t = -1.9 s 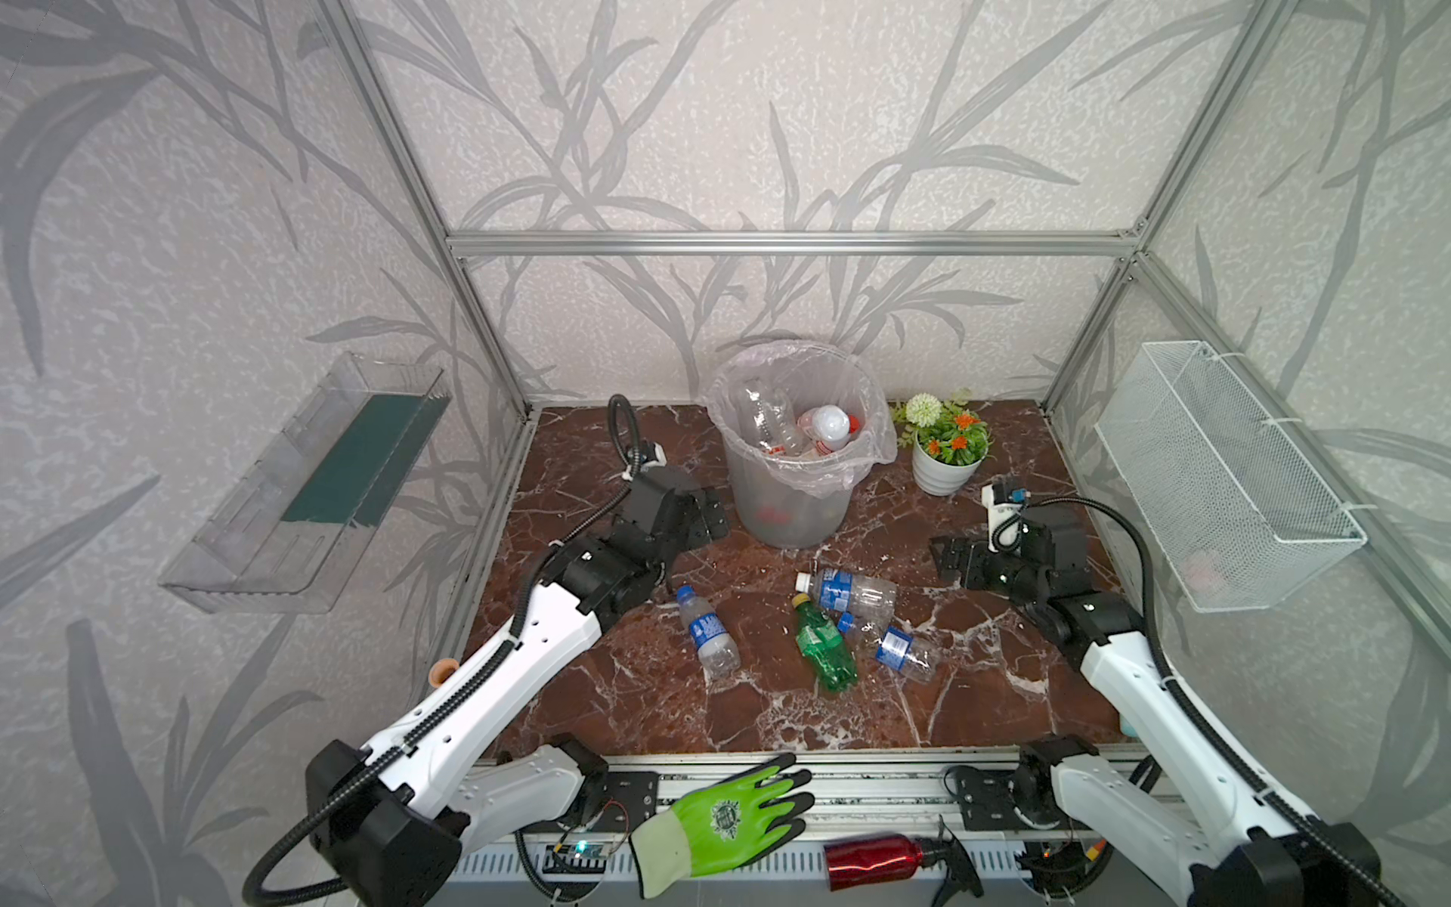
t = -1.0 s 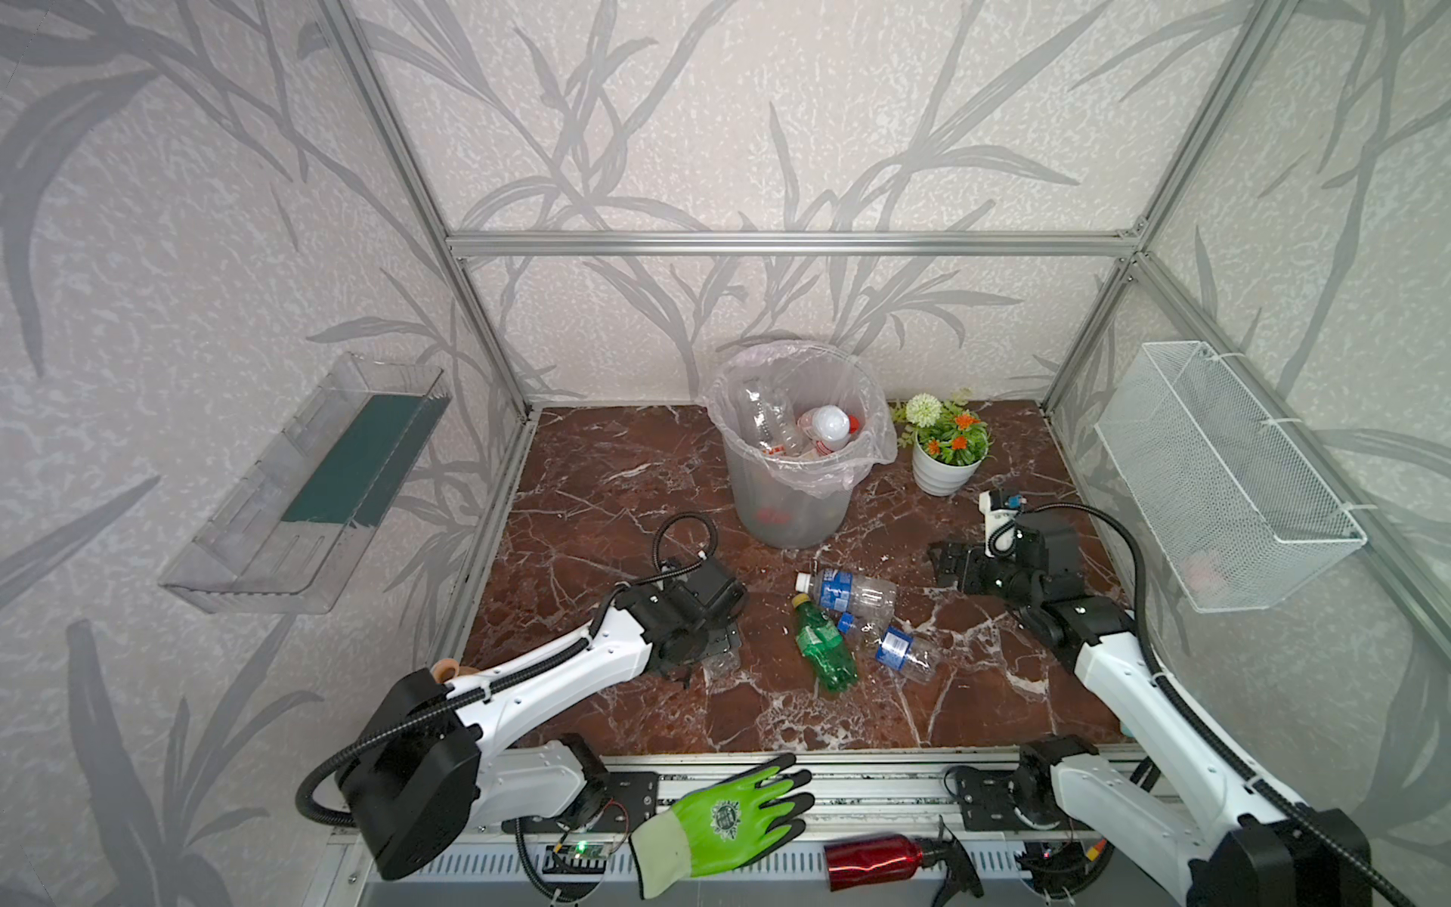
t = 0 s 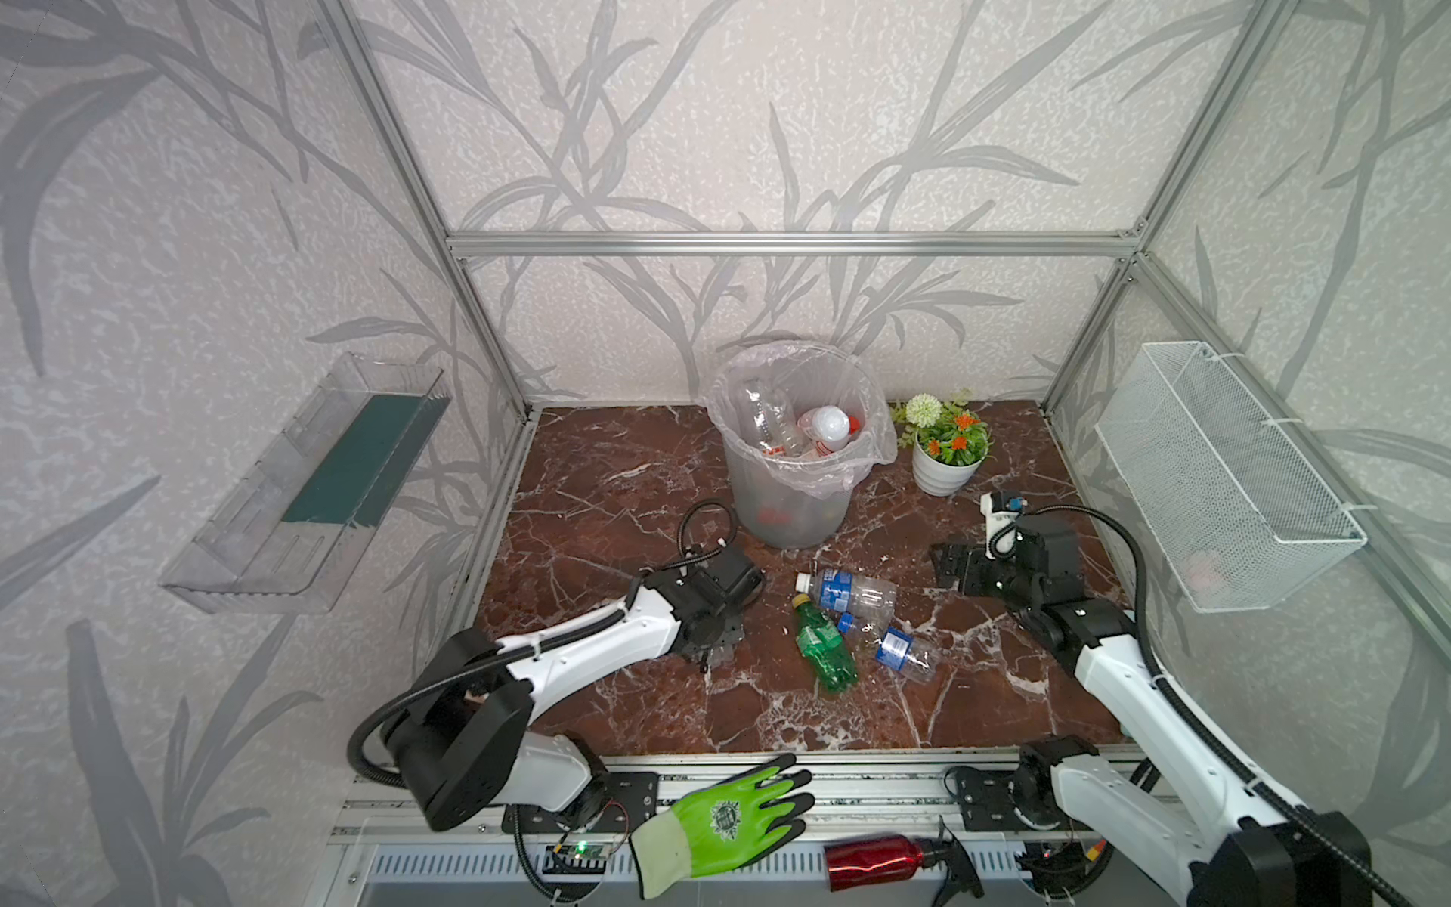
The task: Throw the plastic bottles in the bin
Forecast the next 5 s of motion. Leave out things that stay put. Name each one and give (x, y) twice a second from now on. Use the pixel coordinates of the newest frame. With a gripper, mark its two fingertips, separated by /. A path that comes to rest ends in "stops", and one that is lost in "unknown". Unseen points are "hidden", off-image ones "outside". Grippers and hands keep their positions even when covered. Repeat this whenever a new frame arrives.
clear bottle with blue cap: (714, 624) (660, 406) hidden (816, 440) stops
clear bottle with white cap: (850, 594) (850, 594) (850, 594) (850, 594) (850, 594) (850, 594) (850, 594) (850, 587) (854, 578) (925, 526) (909, 397)
robot's left gripper: (700, 630)/(726, 624) (665, 428)/(696, 423) (773, 378)/(821, 380) (710, 390)/(777, 391) (627, 466)/(692, 452) (595, 517)/(654, 489) (590, 526)/(647, 494) (588, 530)/(644, 498) (588, 534)/(644, 501) stops
robot's right gripper: (931, 549)/(983, 552) (931, 547)/(982, 551) (935, 546)/(988, 550) (938, 549)/(990, 552) (908, 558)/(956, 550) (851, 589)/(885, 556) (835, 602)/(861, 564) (841, 600)/(861, 568) (846, 587)/(864, 562) (900, 558)/(926, 544) (964, 381)/(995, 376)

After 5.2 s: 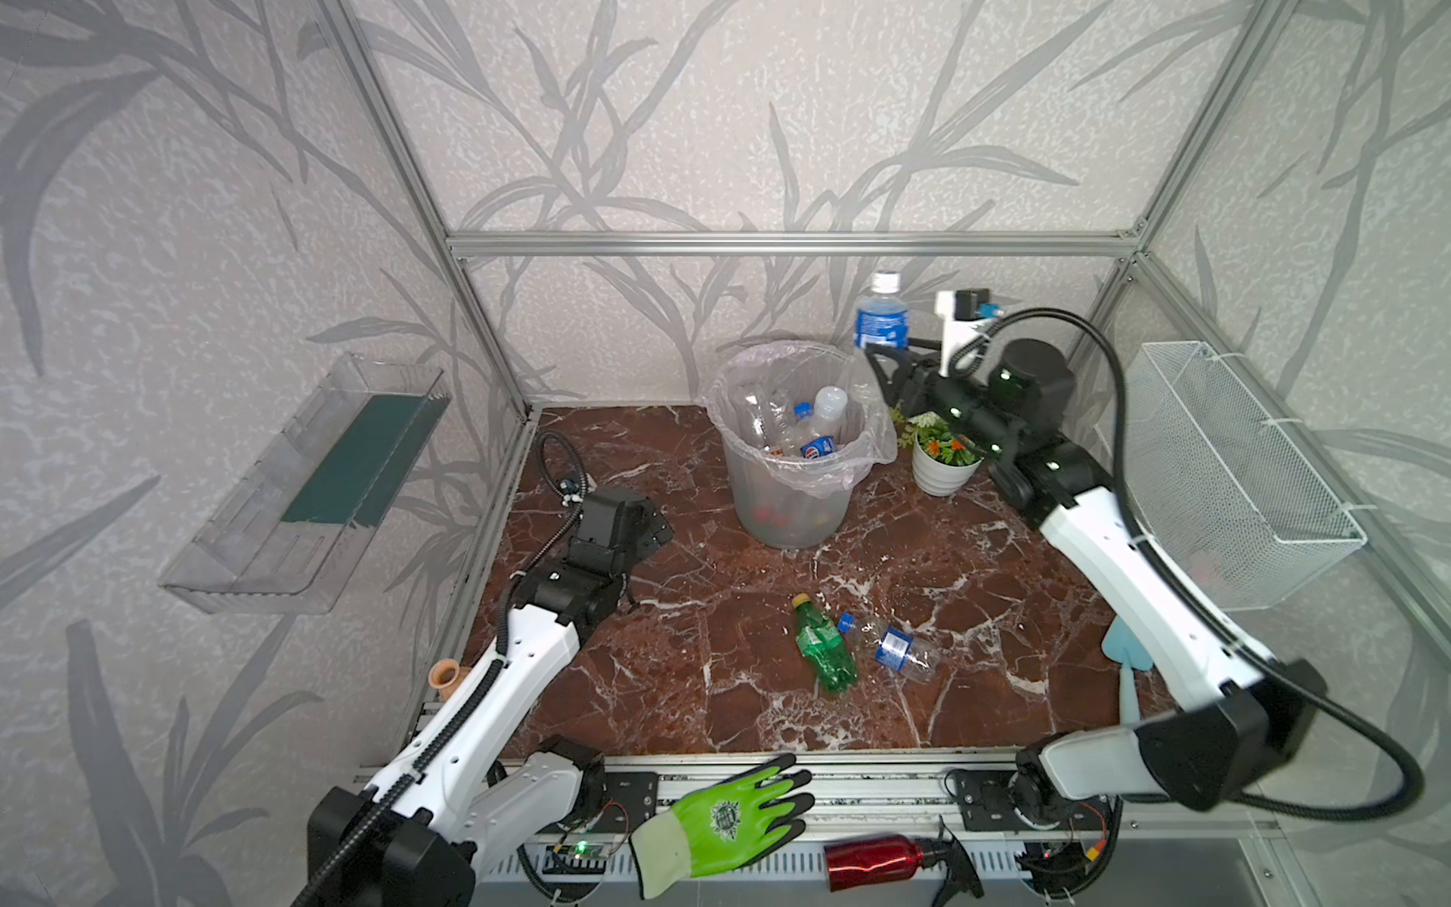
clear bottle with white cap: (882, 331) (796, 449) (796, 449) (796, 449) (796, 449) (796, 449) (796, 449) (796, 449) (796, 449) hidden hidden
green bottle with yellow cap: (823, 644) (823, 644) (823, 644) (823, 644) (823, 644) (833, 640) (841, 633) (841, 621) (780, 562) (789, 465) (804, 414)
robot's left gripper: (597, 543)/(651, 510) (596, 550)/(650, 518) (603, 557)/(656, 525) (700, 599)/(751, 574) (751, 663)/(799, 636) (798, 663)/(837, 635) (837, 650)/(856, 631) (830, 635)/(841, 622) (781, 587)/(796, 578) (730, 432)/(754, 429) (743, 428)/(804, 429)
robot's right gripper: (868, 348)/(899, 341) (884, 374)/(944, 363) (900, 537)/(951, 514) (918, 568)/(974, 552) stops

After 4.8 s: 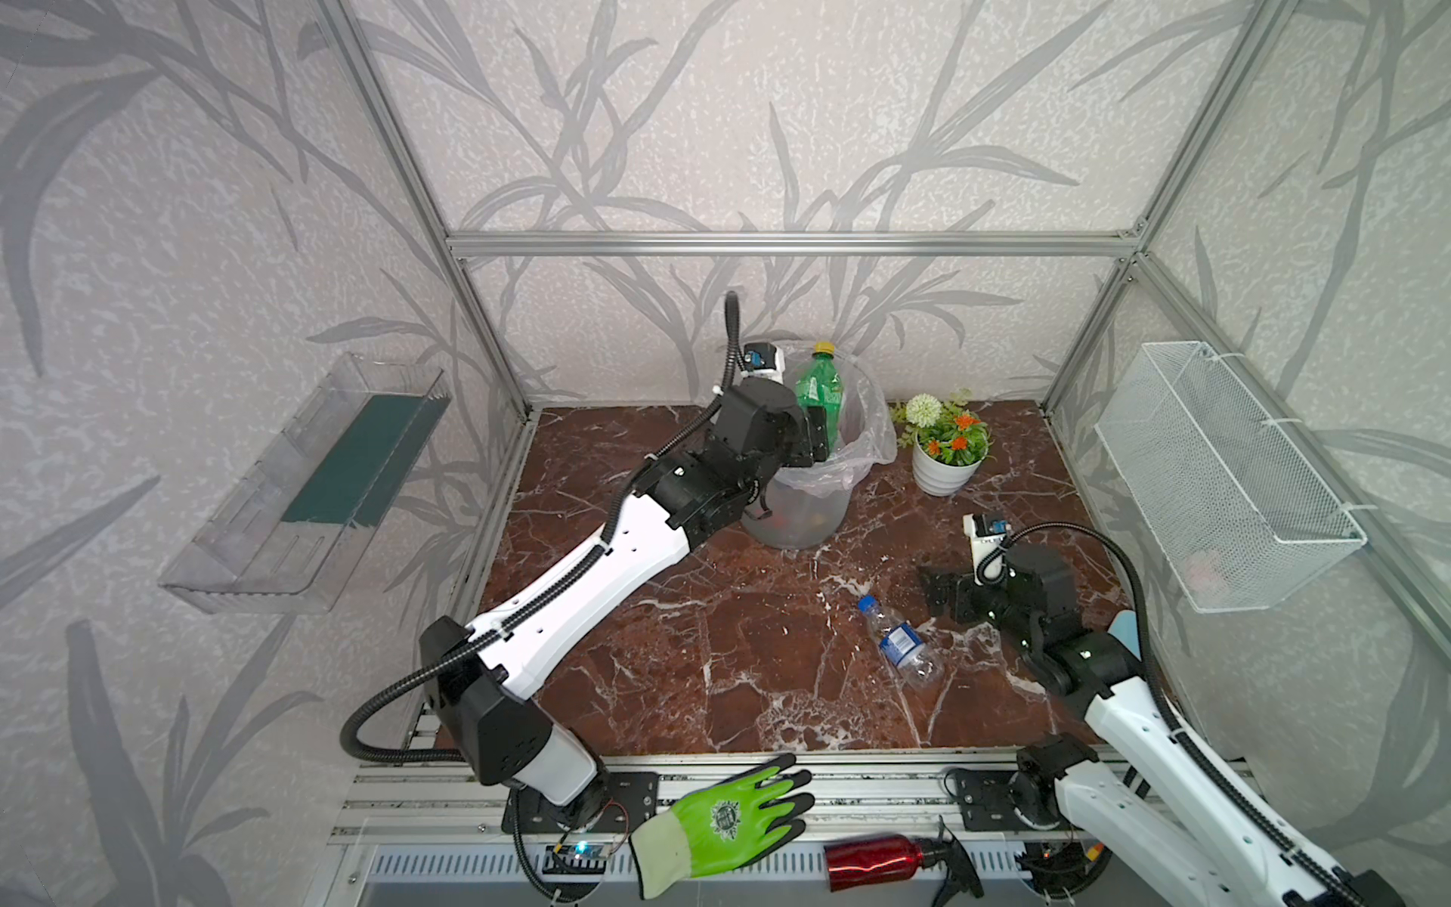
green bottle with yellow cap: (819, 401) (784, 431) stops
clear bottle with blue cap: (900, 642) (900, 642) (900, 642) (897, 640) (898, 600) (920, 436) (825, 387) (791, 383) stops
robot's left gripper: (770, 413)/(825, 412) (678, 436)/(744, 433) (624, 532)/(690, 519) (609, 555)/(672, 537) (604, 562)/(666, 540) (598, 582)/(657, 556) (603, 588)/(662, 562) (596, 588)/(655, 561) (586, 588)/(647, 563) (561, 576)/(626, 550) (534, 570)/(596, 543)
robot's right gripper: (918, 570)/(973, 561) (908, 582)/(959, 572) (884, 622)/(932, 609) (873, 653)/(917, 639) (879, 623)/(907, 613) (923, 463)/(962, 451) (806, 398)/(860, 378) (911, 427)/(974, 415) (930, 502)/(990, 495) (940, 531)/(1000, 526) (929, 536)/(986, 528)

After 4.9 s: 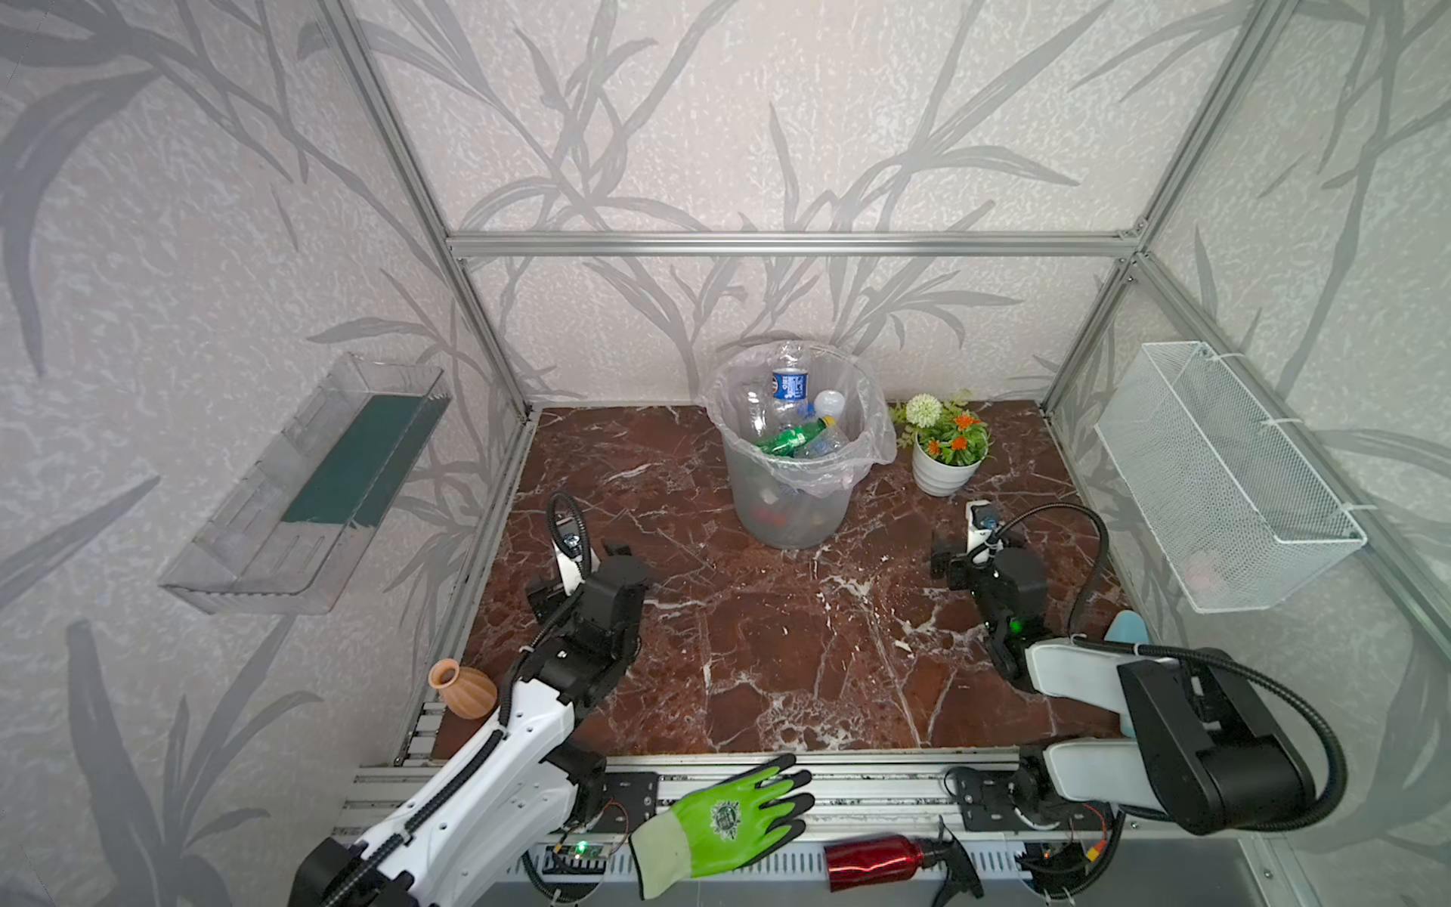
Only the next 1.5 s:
robot's left gripper: (538, 570)/(602, 543) (530, 568)/(588, 541) (558, 535)/(614, 521) (561, 536)/(616, 522)

